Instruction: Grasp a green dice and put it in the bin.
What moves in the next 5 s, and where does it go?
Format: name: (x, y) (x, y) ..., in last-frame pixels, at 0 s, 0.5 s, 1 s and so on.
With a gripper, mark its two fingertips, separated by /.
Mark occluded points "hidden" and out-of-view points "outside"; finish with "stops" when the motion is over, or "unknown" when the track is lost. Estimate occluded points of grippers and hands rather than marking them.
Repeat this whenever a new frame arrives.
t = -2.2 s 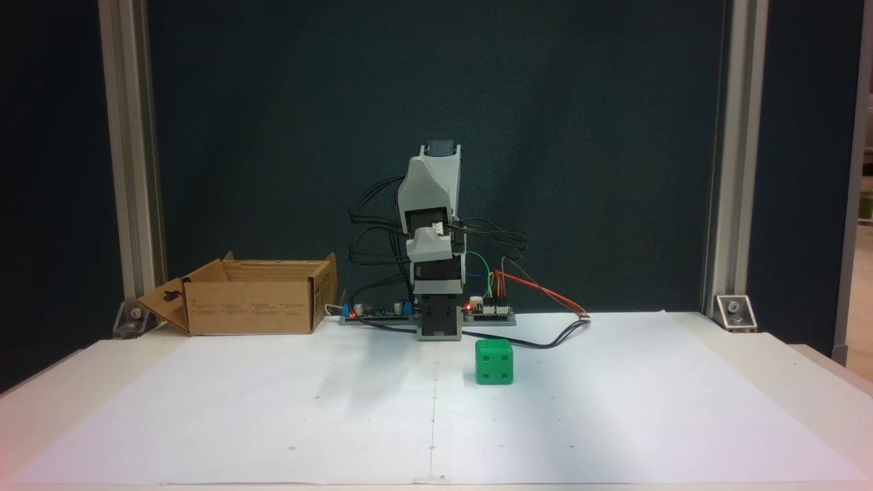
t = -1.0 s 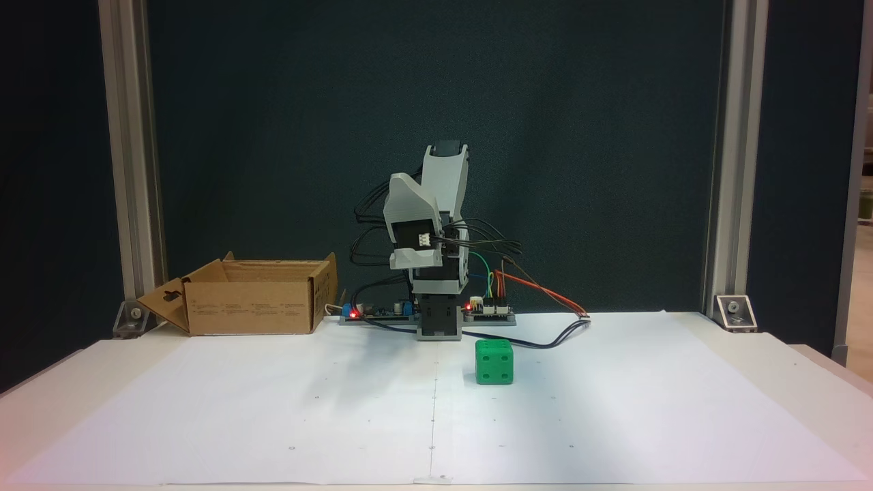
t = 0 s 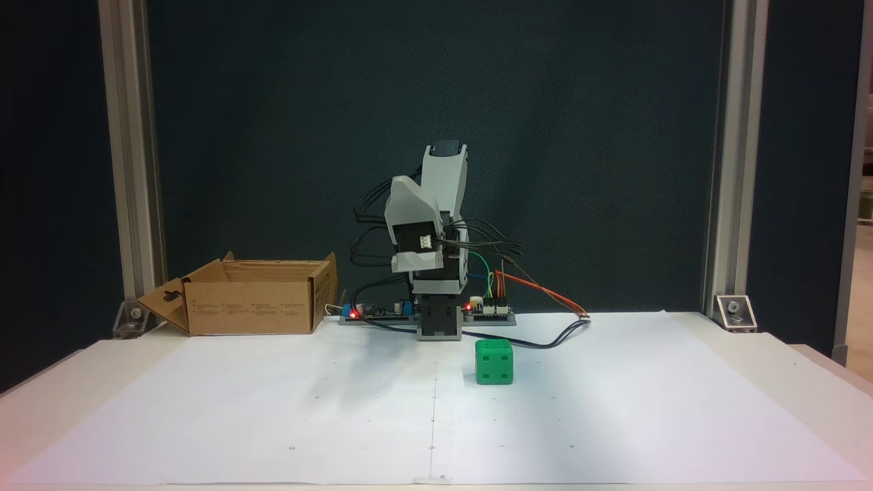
robot gripper: (400, 177)/(405, 259) (410, 217)/(416, 294) (438, 217)/(444, 276) (477, 240)/(475, 261) (498, 267)/(492, 263) (492, 290)/(487, 283) (488, 310)/(485, 301) (490, 327)/(487, 319) (493, 345)/(489, 338) (494, 364)/(490, 355) (490, 378)/(488, 366)

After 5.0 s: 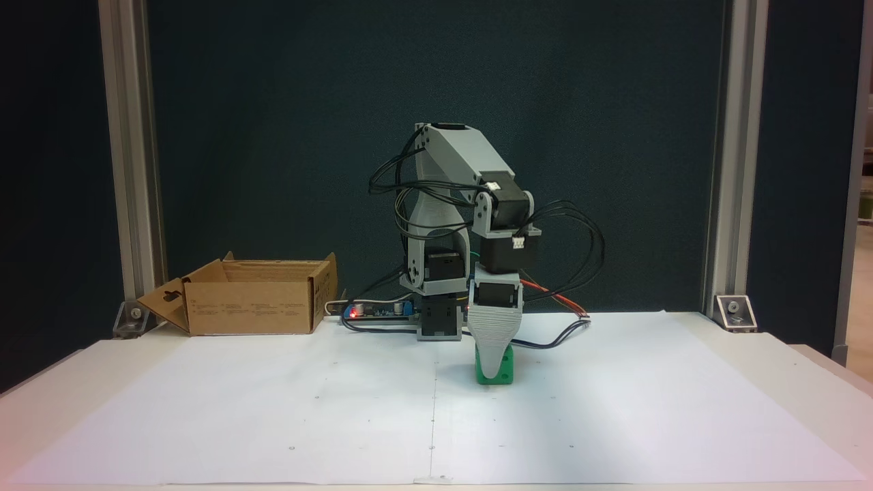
green dice: (494, 363) (494, 363) (479, 327) (363, 245) (290, 227) hidden hidden hidden hidden hidden hidden
robot gripper: (490, 378)/(488, 366) (491, 386)/(490, 371) (476, 346)/(477, 337) (341, 254)/(375, 261) (265, 232)/(309, 242) (236, 263)/(289, 268) (206, 184)/(256, 222) (327, 128)/(348, 197) (424, 219)/(431, 286) (425, 261)/(433, 329) (417, 235)/(427, 311)

